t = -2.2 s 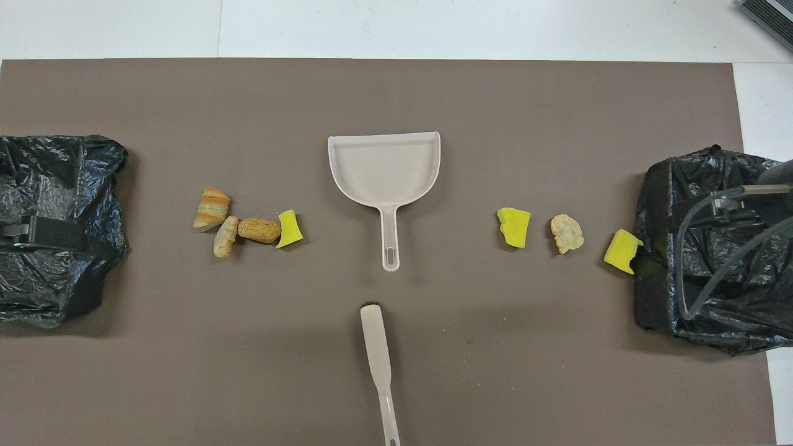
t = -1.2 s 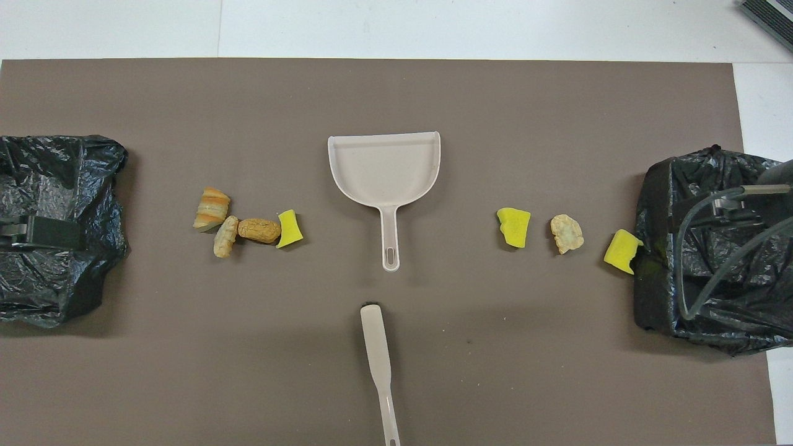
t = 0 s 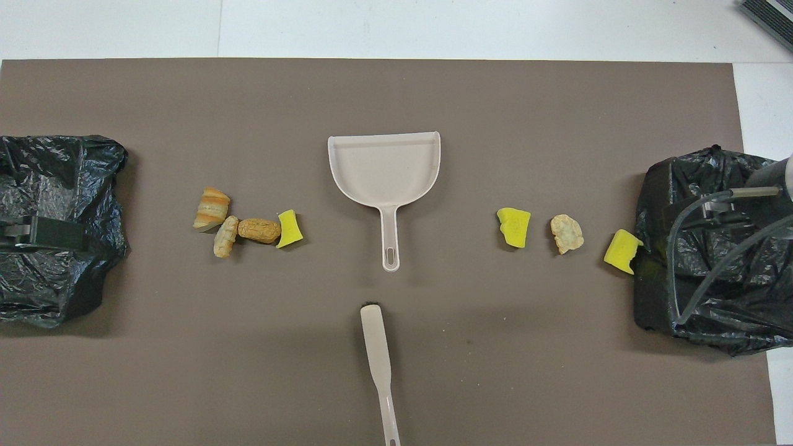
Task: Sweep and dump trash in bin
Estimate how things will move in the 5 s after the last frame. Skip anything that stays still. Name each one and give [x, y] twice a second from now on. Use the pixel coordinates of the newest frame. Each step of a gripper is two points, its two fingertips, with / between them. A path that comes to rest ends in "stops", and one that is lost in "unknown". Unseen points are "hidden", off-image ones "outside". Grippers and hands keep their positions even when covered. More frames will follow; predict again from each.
beige dustpan: [385, 185] [385, 185] [385, 185] [385, 185] [385, 185] [385, 185] [385, 184] [389, 179] [418, 156] [449, 155] [459, 163]
robot's left gripper: [80, 243]/[4, 246] [138, 273]/[66, 273] [242, 337]/[175, 336] [305, 388]/[245, 384] [362, 402]/[309, 403] [398, 399]/[350, 405] [404, 407]/[356, 413] [405, 407]/[359, 414] [404, 412]/[357, 418] [389, 412]/[376, 413] [377, 407]/[363, 409]
robot's right gripper: [731, 226]/[664, 227] [626, 202]/[567, 209] [553, 202]/[500, 208] [472, 200]/[425, 202] [415, 220]/[373, 221] [406, 225]/[377, 227] [404, 231]/[377, 233] [404, 230]/[389, 232] [446, 208]/[431, 212] [496, 203]/[483, 212] [519, 199]/[508, 211]

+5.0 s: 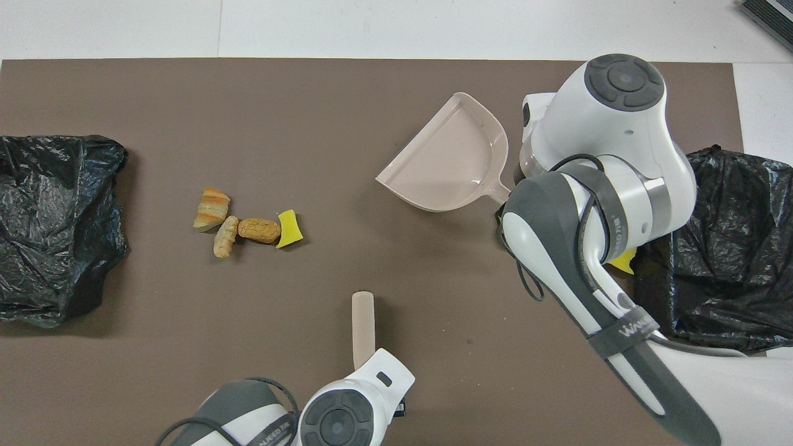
beige dustpan: [460, 164] [460, 199] [454, 232] [442, 254] [436, 260] [437, 257] [433, 258] [428, 258] [423, 257] stops
beige hand brush: [364, 365] [260, 307] [154, 245] [124, 219] [162, 231] [203, 253] [243, 270] [285, 281] [329, 288] [346, 279] [321, 290]
striped bread piece: [212, 209] [212, 209] [212, 209] [212, 209] [214, 210] [232, 218] [267, 232] [308, 241] [357, 248] [396, 250] [410, 249]
pale oblong bread piece: [226, 237] hidden [226, 237] [226, 237] [226, 238] [237, 251] [269, 274] [310, 287] [348, 296] [363, 294] [359, 287]
brown nugget: [259, 230] [259, 230] [259, 230] [259, 230] [261, 232] [270, 239] [293, 250] [333, 260] [374, 273] [396, 285] [397, 292]
yellow sponge wedge: [290, 229] [290, 229] [290, 229] [290, 229] [292, 229] [297, 228] [304, 227] [337, 233] [386, 242] [423, 246] [434, 247]
robot's left gripper: [373, 406]/[359, 407] [272, 348]/[256, 349] [148, 281]/[132, 281] [117, 252]/[103, 250] [163, 263]/[149, 262] [200, 287]/[187, 287] [250, 302]/[237, 303] [295, 312]/[282, 313] [344, 326]/[332, 326] [368, 309]/[356, 310] [330, 312]/[318, 316]
robot's right gripper: [519, 200]/[509, 211] [527, 211]/[521, 226] [513, 226]/[512, 241] [508, 239]/[509, 254] [498, 243]/[500, 258] [502, 242]/[503, 258] [496, 248]/[497, 263] [492, 248]/[492, 263] [486, 249]/[486, 264] stops

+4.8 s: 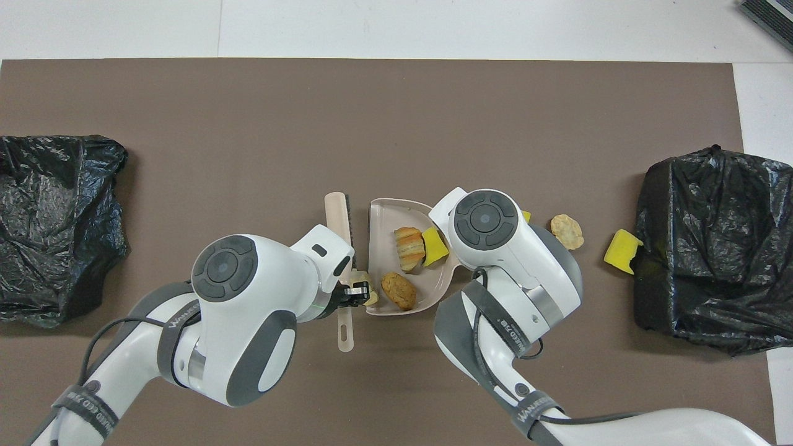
beige dustpan: [420, 256] [420, 256] [420, 256] [421, 256] [436, 248] [467, 231] [539, 216] [644, 217] [742, 228] [775, 228] [786, 236]
beige hand brush: [341, 268] [301, 312] [334, 330] [353, 322] [340, 309] [311, 313] [344, 328] [358, 342] [358, 344] [364, 345] [366, 346]
striped bread piece: [410, 249] [410, 249] [410, 249] [411, 248] [424, 241] [456, 224] [525, 207] [631, 208] [736, 220] [773, 221] [731, 227]
pale oblong bread piece: [361, 289] [358, 286] [363, 287] [378, 288] [399, 282] [436, 269] [506, 255] [611, 255] [716, 267] [744, 263] [707, 275]
brown nugget: [398, 290] [395, 294] [400, 293] [414, 291] [433, 283] [471, 268] [543, 255] [651, 258] [757, 270] [782, 274] [746, 278]
yellow sponge wedge: [434, 247] [434, 247] [434, 246] [435, 246] [450, 238] [484, 220] [557, 205] [665, 207] [767, 216] hidden [774, 240]
robot's left gripper: [354, 300]/[341, 302] [313, 341]/[300, 344] [348, 365]/[335, 365] [371, 361]/[358, 360] [333, 329]/[320, 329] [308, 340]/[293, 341] [356, 366]/[343, 367] [370, 375]/[357, 377] [369, 375]/[356, 377] [372, 373]/[350, 377] [378, 367]/[332, 375]
robot's right gripper: [483, 250]/[483, 265] [483, 250]/[482, 265] [483, 250]/[482, 265] [483, 250]/[483, 265] [496, 242]/[496, 257] [534, 218]/[535, 234] [619, 201]/[621, 218] [726, 207]/[728, 224] outside outside outside

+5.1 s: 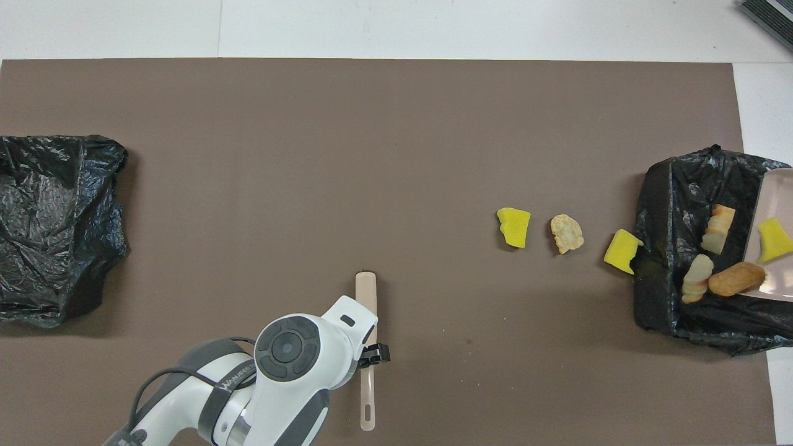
beige dustpan: [788, 238] [788, 229] [761, 222] [707, 207] [648, 185] [558, 178] [474, 186] [410, 188] [387, 182] stops
brown nugget: [736, 279] [720, 299] [712, 308] stops
yellow sponge wedge: [774, 240] [750, 243] hidden hidden hidden hidden [741, 244] stops
robot's left gripper: [375, 359]/[329, 368] [330, 298]/[283, 313] [231, 274]/[181, 279] [151, 257]/[91, 258] [83, 272]/[10, 276] [78, 256]/[4, 260] [77, 250]/[3, 254] stops
robot's right gripper: outside outside outside outside [725, 238]/[710, 251] [604, 244]/[586, 249] [494, 249]/[477, 249] [404, 244]/[388, 243] [393, 226]/[377, 225] [412, 227]/[366, 225] [421, 267]/[370, 269]

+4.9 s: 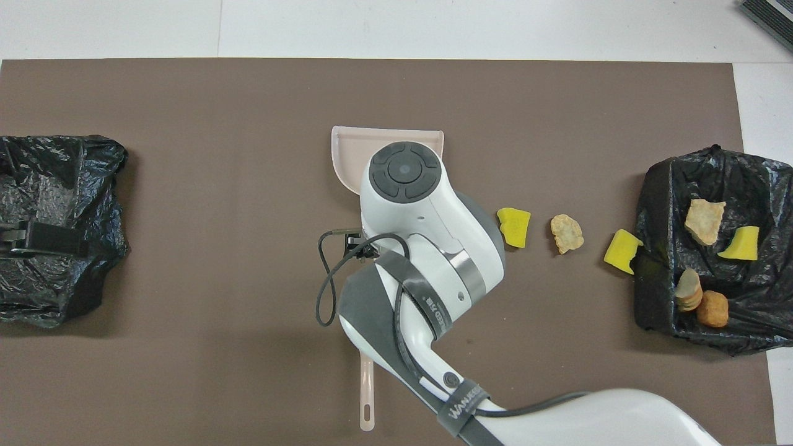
beige hand brush: [367, 346] [367, 346] [367, 346] [367, 346] [367, 346] [370, 352] [414, 353] [509, 336] [591, 310] [615, 290] [600, 285]
robot's left gripper: [79, 249]/[5, 252] [79, 249]/[5, 252] [79, 249]/[5, 252] [79, 249]/[5, 252] [79, 249]/[5, 252] [79, 248]/[5, 252] [84, 209]/[11, 213] [238, 164]/[177, 174] [349, 176]/[299, 184] [396, 210]/[349, 212] [399, 228]/[357, 227]
robot's right gripper: [417, 256]/[367, 257] [414, 313]/[363, 316] [394, 365]/[346, 366] [390, 377]/[352, 378] [387, 378]/[356, 379] [379, 389]/[366, 390] [418, 404]/[404, 402] [505, 377]/[490, 372] [602, 333]/[587, 329] [626, 322]/[611, 319] [608, 318]/[595, 317]

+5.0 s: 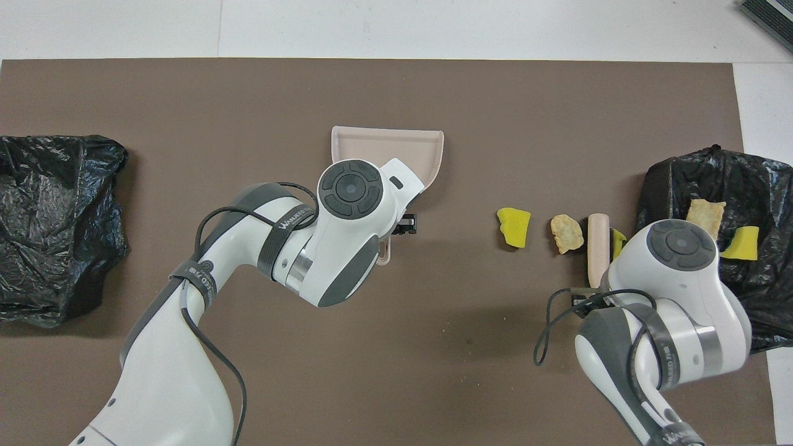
beige dustpan: [387, 178] [379, 172] [344, 161] [325, 174] [318, 205] [325, 225] [349, 236] stops
beige hand brush: [598, 285] [564, 282] [583, 269] [595, 265] [602, 268] [581, 272] [563, 267] [540, 259] [508, 247] [457, 249] [426, 258]
notched yellow sponge piece: [513, 227] [502, 229] [498, 230] [497, 230] [497, 230] [497, 230] [493, 222] [481, 212] [450, 201] [415, 188] [380, 192]
pale round bread piece: [566, 233] [524, 233] [526, 234] [527, 234] [527, 234] [525, 234] [516, 231] [495, 225] [464, 215] [419, 213] [395, 221]
yellow sponge piece with green backing: [616, 249] [572, 245] [557, 254] [550, 258] [550, 258] [545, 258] [534, 256] [514, 248] [483, 236] [434, 246] [406, 254]
robot's left gripper: [398, 228]/[358, 228] [373, 224]/[358, 221] [316, 219]/[302, 210] [251, 208]/[241, 192] [240, 221]/[237, 205] [256, 244]/[252, 229] [288, 257]/[285, 242] [285, 261]/[282, 246] stops
robot's right gripper: [606, 318]/[592, 317] [580, 318]/[567, 320] [592, 303]/[579, 306] [630, 301]/[617, 302] [619, 305]/[606, 306] [592, 307]/[579, 307] [573, 304]/[560, 304] [550, 293]/[537, 293] [518, 278]/[505, 279] [470, 282]/[458, 285] [420, 300]/[407, 303]

